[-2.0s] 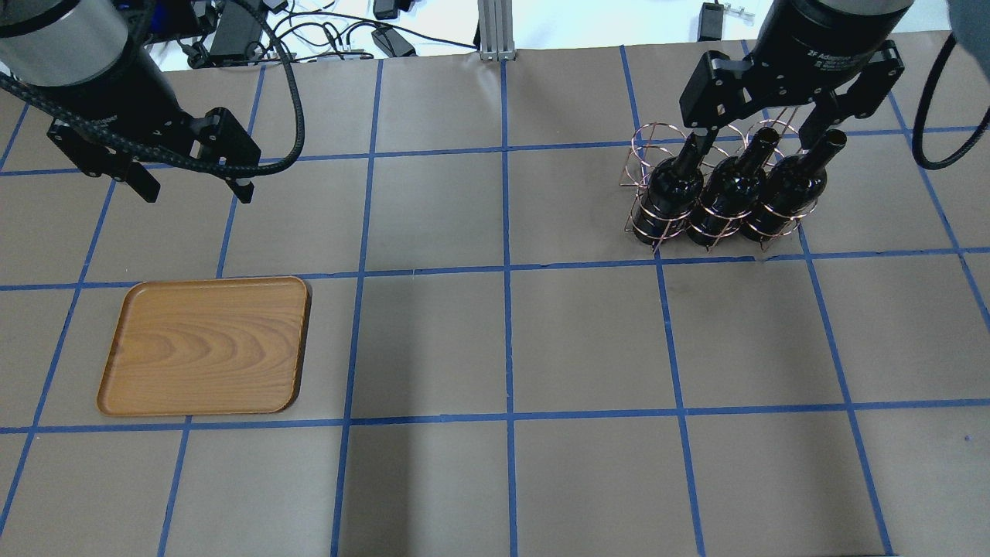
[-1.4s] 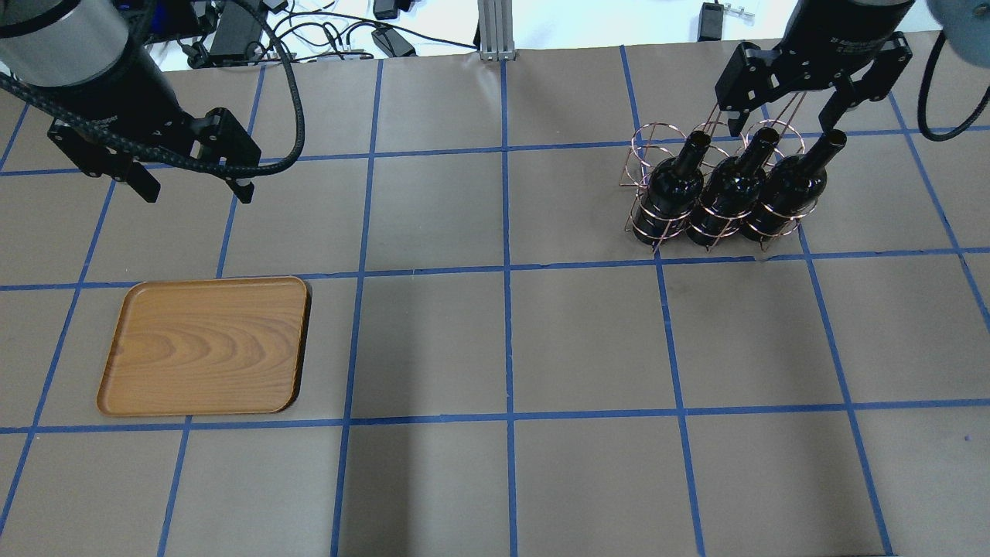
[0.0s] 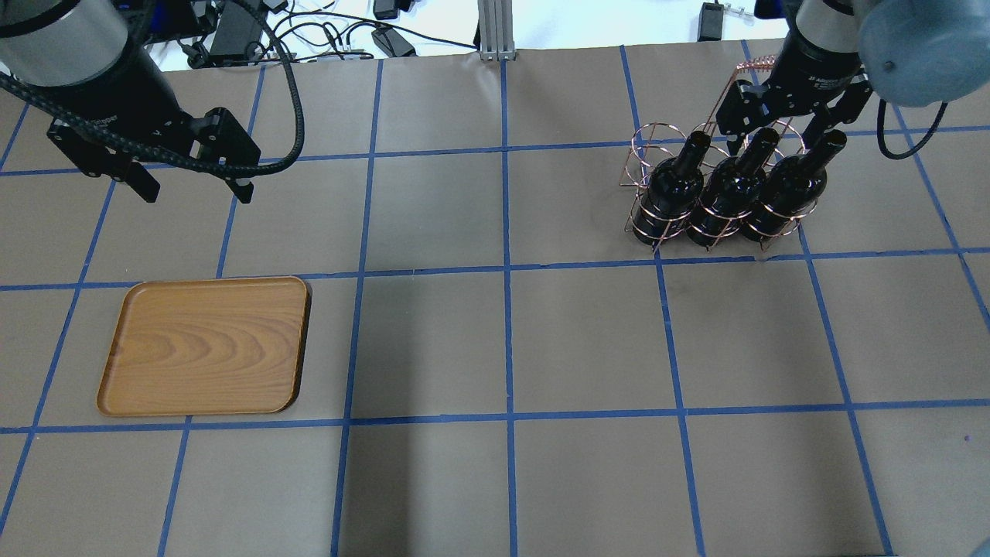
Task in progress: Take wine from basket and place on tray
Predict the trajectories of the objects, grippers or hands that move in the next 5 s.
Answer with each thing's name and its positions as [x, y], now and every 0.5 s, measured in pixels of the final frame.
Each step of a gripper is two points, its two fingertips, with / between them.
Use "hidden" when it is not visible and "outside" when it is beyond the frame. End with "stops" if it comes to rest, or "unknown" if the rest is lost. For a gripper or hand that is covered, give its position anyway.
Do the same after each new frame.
dark wine bottle: [733, 189] [733, 189] [733, 189] [735, 186] [742, 171] [749, 165] [740, 195] [555, 248] [487, 272] [473, 282] [472, 285]
robot's right gripper: [740, 146]/[810, 140] [739, 154]/[806, 151] [745, 159]/[789, 157] [748, 159]/[776, 158] [749, 146]/[773, 145] [806, 104]/[837, 101] [759, 145]/[796, 146] [538, 210]/[569, 212] [468, 238]/[493, 242] [463, 259]/[486, 263] [457, 255]/[491, 260]

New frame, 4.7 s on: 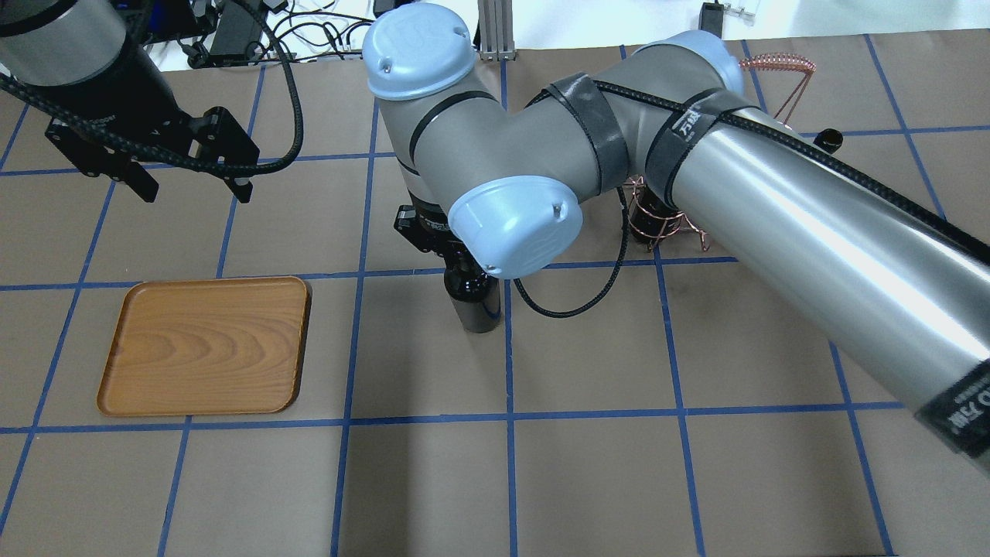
dark wine bottle: [472, 285] [472, 285] [472, 285] [472, 285] [472, 285] [472, 285] [472, 285] [472, 285] [472, 285] [468, 280] [447, 264]
robot's left gripper: [160, 196]/[247, 196] [160, 197]/[247, 196] [160, 197]/[247, 196] [160, 197]/[247, 196] [172, 197]/[258, 193] [282, 187]/[362, 174] [391, 214]/[465, 202] [437, 241]/[506, 236] [447, 251]/[496, 252] [454, 249]/[479, 250] [429, 231]/[455, 230]
robot's right gripper: [463, 260]/[486, 264] [448, 240]/[503, 248] [548, 142]/[631, 140] [676, 120]/[765, 107] [685, 139]/[773, 126] stops

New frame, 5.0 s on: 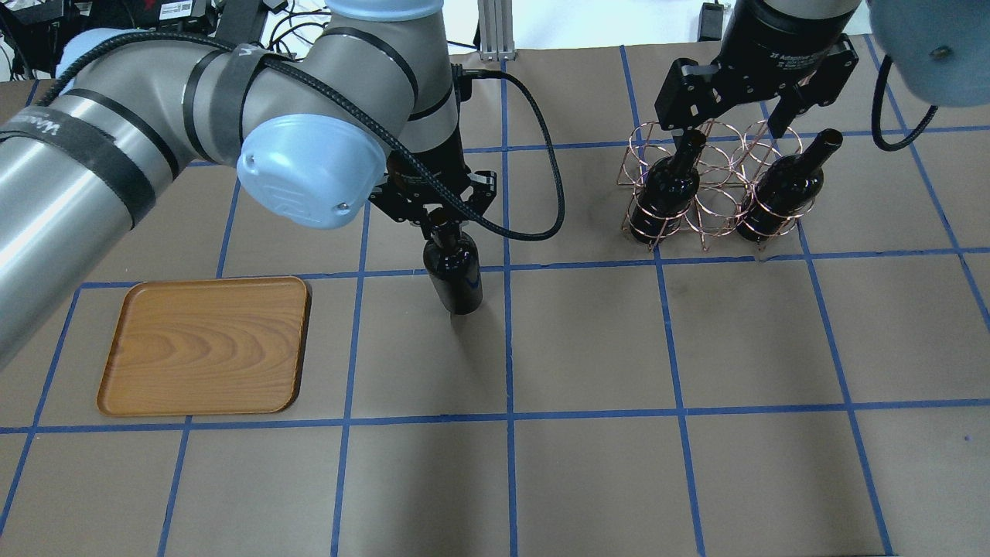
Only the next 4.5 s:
dark wine bottle: [452, 266] [376, 254] [290, 273] [208, 295] [154, 310] stops
robot's left gripper: [432, 233]/[458, 233] [341, 216]/[368, 215] [147, 247]/[174, 247] [74, 284]/[99, 284] [84, 284]/[109, 283] [50, 277]/[117, 277] [20, 235]/[99, 229] [91, 179]/[180, 167] [107, 178]/[197, 165] [109, 180]/[199, 166]

